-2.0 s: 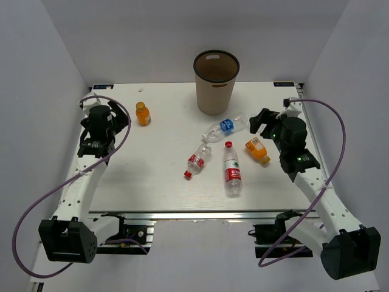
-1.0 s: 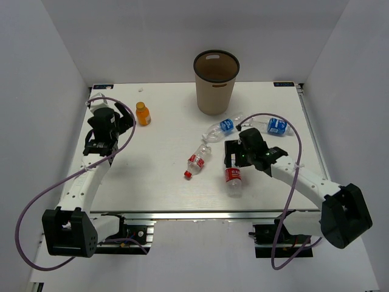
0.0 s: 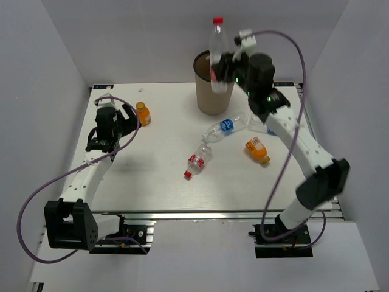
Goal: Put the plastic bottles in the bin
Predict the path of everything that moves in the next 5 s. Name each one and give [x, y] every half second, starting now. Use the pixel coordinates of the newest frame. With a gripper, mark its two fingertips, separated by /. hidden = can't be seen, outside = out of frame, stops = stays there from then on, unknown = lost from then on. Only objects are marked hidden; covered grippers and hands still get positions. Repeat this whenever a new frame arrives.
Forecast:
large clear bottle with red label: [218, 57] [210, 51] [216, 86] [210, 83] [208, 83] hidden hidden hidden [213, 81] stops
small clear bottle with red label: [198, 161] [198, 161] [198, 161] [197, 160] [198, 151] [206, 98] [209, 61] [210, 55] hidden hidden hidden
orange juice bottle: [257, 150] [257, 150] [257, 150] [257, 150] [257, 150] [257, 150] [257, 150] [257, 150] [257, 150] [257, 151] [248, 138]
robot's left gripper: [121, 126]/[138, 119] [134, 129]/[150, 123] [142, 127]/[157, 123] [194, 141]/[208, 148] [200, 156]/[205, 158] [202, 66]/[212, 69] [205, 35]/[215, 37] [201, 39]/[217, 42] [194, 26]/[212, 28] [155, 92]/[175, 89] [150, 120]/[169, 117]
robot's right gripper: [212, 66]/[222, 63] [205, 56]/[216, 52] [211, 43]/[230, 37] [247, 87]/[267, 88] [264, 104]/[284, 110] [266, 111]/[286, 118] [261, 115]/[280, 121] [256, 125]/[275, 128] [250, 145]/[268, 144] [248, 150]/[266, 148] [245, 136]/[253, 136]

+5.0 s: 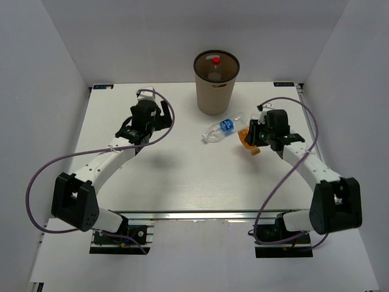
orange juice bottle: [249, 141] [234, 48] [213, 66] hidden hidden hidden hidden hidden hidden hidden hidden
orange juice bottle: hidden hidden [143, 114] [143, 114] [143, 114] [144, 114] [148, 110] [166, 74] [193, 42] [212, 74] [218, 84]
robot's left gripper: [150, 120]/[170, 117] [144, 122]/[163, 118] [136, 124]/[155, 119] [123, 120]/[142, 112] [136, 103]/[154, 102] [136, 108]/[153, 106] [140, 113]/[153, 112] [159, 73]/[171, 72] [198, 39]/[209, 42] [207, 57]/[223, 61] [190, 54]/[209, 59]
robot's right gripper: [246, 139]/[254, 138] [233, 53]/[241, 52] [215, 62]/[225, 60] [219, 52]/[235, 48] [236, 99]/[253, 96] [239, 102]/[257, 99] [242, 105]/[260, 103] [249, 113]/[268, 115] [252, 114]/[271, 116] [253, 117]/[272, 118] [256, 115]/[275, 112]

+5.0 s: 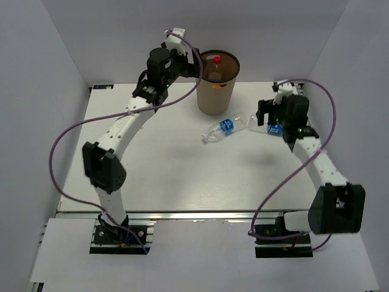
clear bottle with blue label: [270, 125] [271, 125] [273, 127] [273, 116] [271, 57] [231, 39] [223, 62] [219, 72] stops
robot's left gripper: [186, 57]/[206, 62] [146, 113]/[166, 113] [139, 118]/[158, 116] [137, 116]/[156, 114] [137, 117]/[155, 114] [135, 118]/[153, 114] [133, 119]/[152, 115] [133, 119]/[152, 115] [135, 119]/[153, 116] [138, 121]/[156, 118] [139, 122]/[157, 118]
robot's right gripper: [257, 114]/[275, 109] [258, 121]/[270, 111] [258, 130]/[268, 120] [260, 114]/[271, 107] [263, 52]/[279, 45] [220, 35]/[232, 28] [213, 55]/[226, 49] [213, 58]/[227, 53] [226, 79]/[242, 65] [239, 108]/[254, 115] [230, 117]/[241, 129]

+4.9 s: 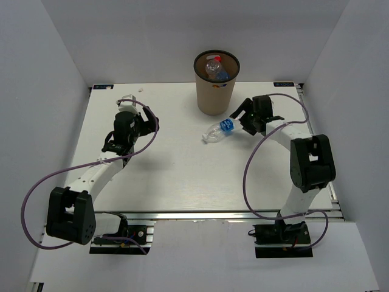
clear bottle with blue label: [218, 72] [218, 72] [216, 71] [215, 71] [213, 71] [211, 74] [212, 75] stops
clear bottle with blue label: [225, 128] [224, 127] [231, 122] [243, 85] [240, 50] [225, 53] [226, 58] [225, 60] [222, 60] [219, 60] [216, 61]
robot's right gripper: [231, 116]/[243, 127] [227, 115]/[237, 128] [231, 117]/[235, 122] [253, 68]/[262, 72] [235, 26]/[247, 24] [217, 49]/[227, 45] [218, 53]/[228, 49] [218, 55]/[230, 51] [212, 68]/[229, 60] [206, 52]/[223, 43] [200, 50]/[212, 42]

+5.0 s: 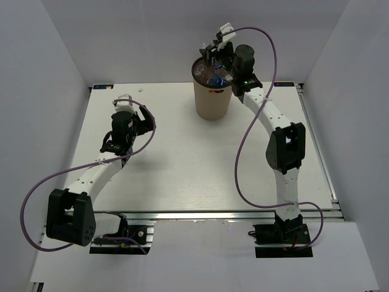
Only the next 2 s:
robot's right gripper: [200, 50]/[212, 42] [200, 51]/[212, 43] [195, 53]/[212, 42] [201, 41]/[220, 31] [205, 46]/[225, 37]

